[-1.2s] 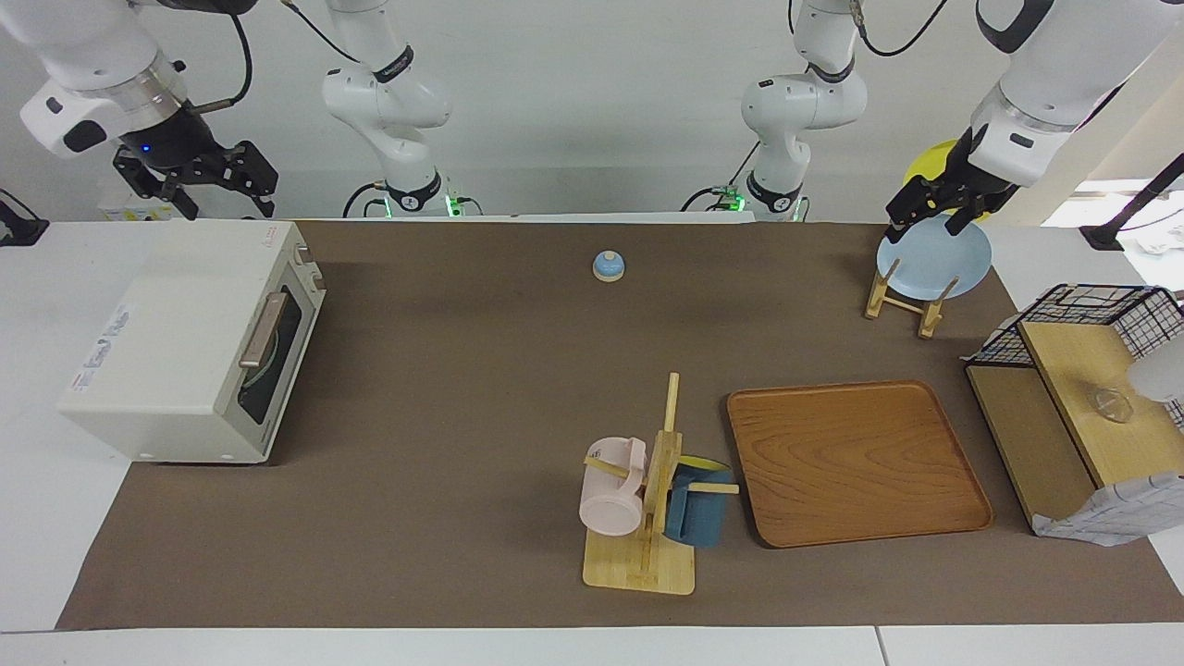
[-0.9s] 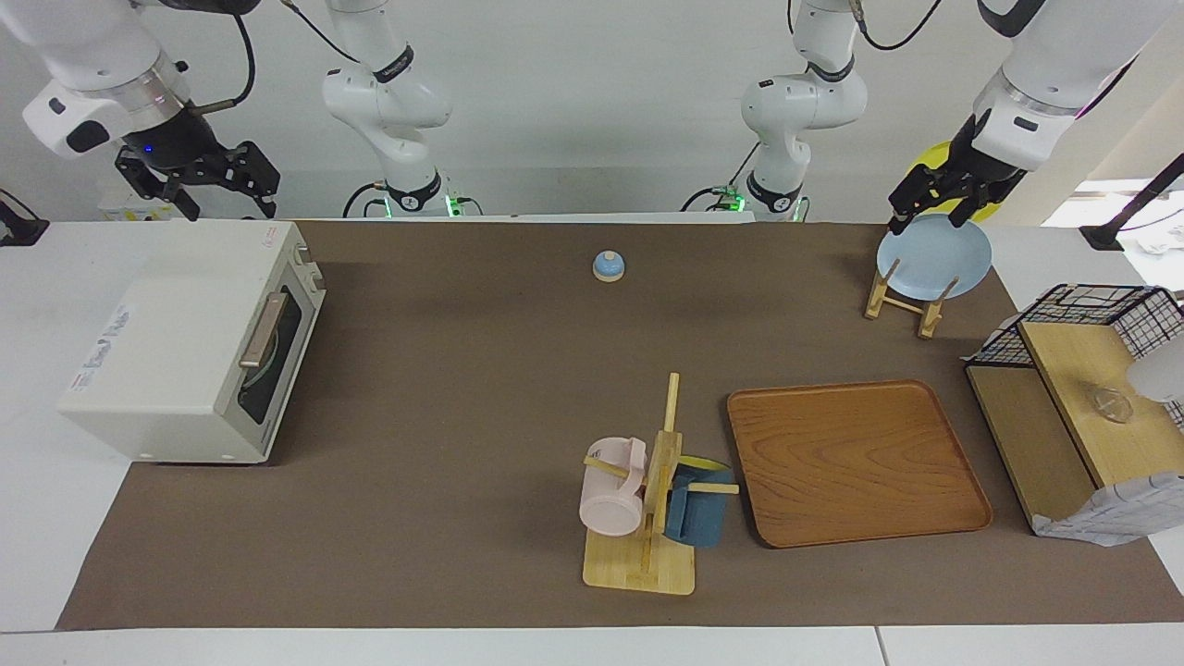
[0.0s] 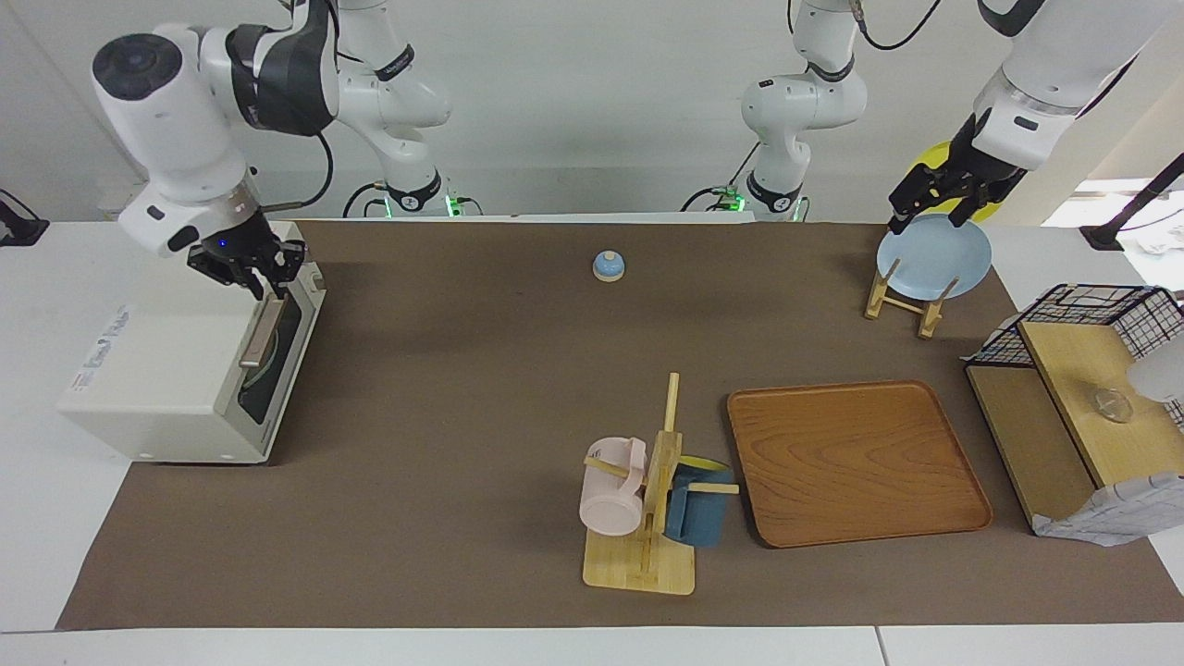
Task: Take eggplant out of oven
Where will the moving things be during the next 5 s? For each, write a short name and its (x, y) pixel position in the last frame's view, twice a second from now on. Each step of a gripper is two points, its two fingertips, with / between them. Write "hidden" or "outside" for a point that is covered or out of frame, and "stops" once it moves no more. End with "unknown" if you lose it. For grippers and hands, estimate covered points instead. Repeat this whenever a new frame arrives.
toaster oven door: (274, 352) (274, 352) (295, 359) (333, 380) stops
pale green plate: hidden hidden (244, 357) (258, 361) (264, 361) (276, 361) (329, 356) (416, 350) (581, 346) (601, 357) (601, 357)
dark purple eggplant: hidden hidden hidden hidden (259, 363) (265, 363) (318, 360) (406, 356) (575, 349) (594, 359) (594, 359)
left gripper: (257, 298)/(285, 296) (255, 334)/(276, 329) (312, 367)/(333, 363) (358, 414)/(380, 412) (314, 382)/(333, 377) (316, 362)/(327, 355) (374, 347)/(383, 348) (466, 331)/(474, 342) (623, 332)/(633, 344) (623, 354)/(650, 357) (471, 385)/(502, 378)
right gripper: (894, 231)/(956, 226) (894, 231)/(956, 226) (894, 229)/(956, 224) (894, 229)/(956, 224) (894, 229)/(956, 224) (894, 229)/(956, 224) (894, 229)/(956, 224) (894, 229)/(956, 224) (895, 228)/(957, 222) (880, 233)/(938, 222) (710, 312)/(759, 299)

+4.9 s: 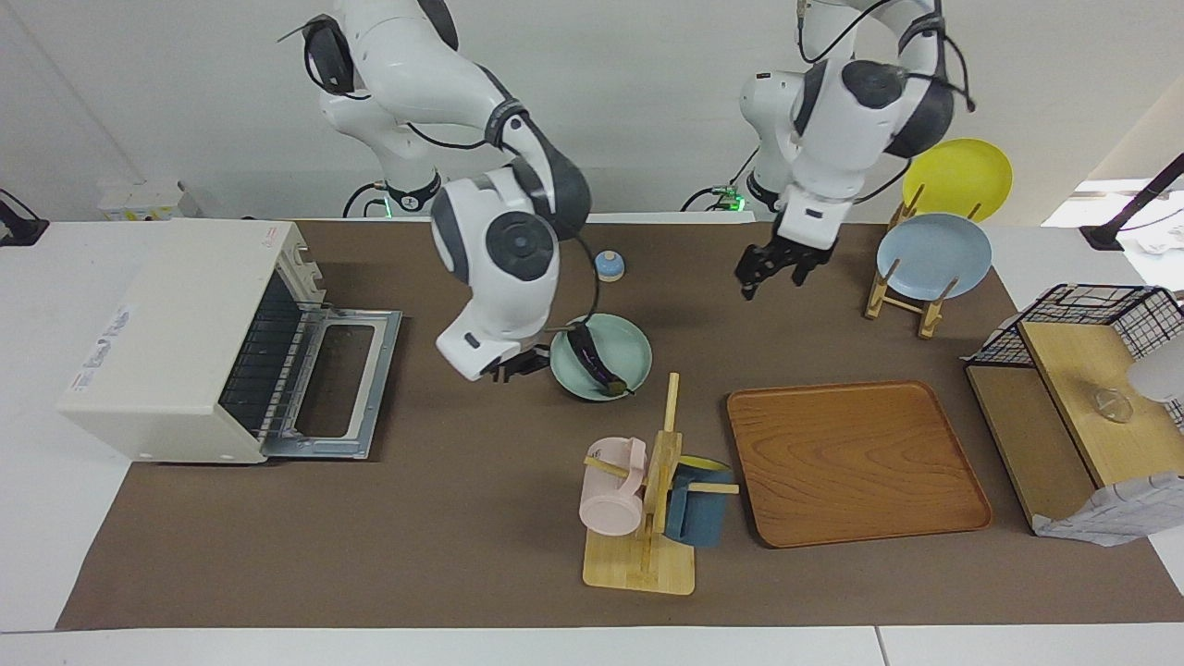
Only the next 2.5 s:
toaster oven door: (337, 383) (337, 383) (331, 379) (286, 357) (275, 352) (274, 352)
dark purple eggplant: (594, 359) (594, 359) (594, 359) (679, 383) (820, 436) (834, 440)
left gripper: (503, 379)/(538, 370) (376, 401)/(397, 401) (370, 394)/(391, 394) (295, 363)/(313, 357) (249, 270)/(297, 261) (224, 217)/(299, 213)
right gripper: (747, 298)/(797, 283) (600, 354)/(648, 345) (581, 361)/(603, 355) (661, 382)/(683, 378) (808, 438)/(829, 431) (868, 400)/(890, 384)

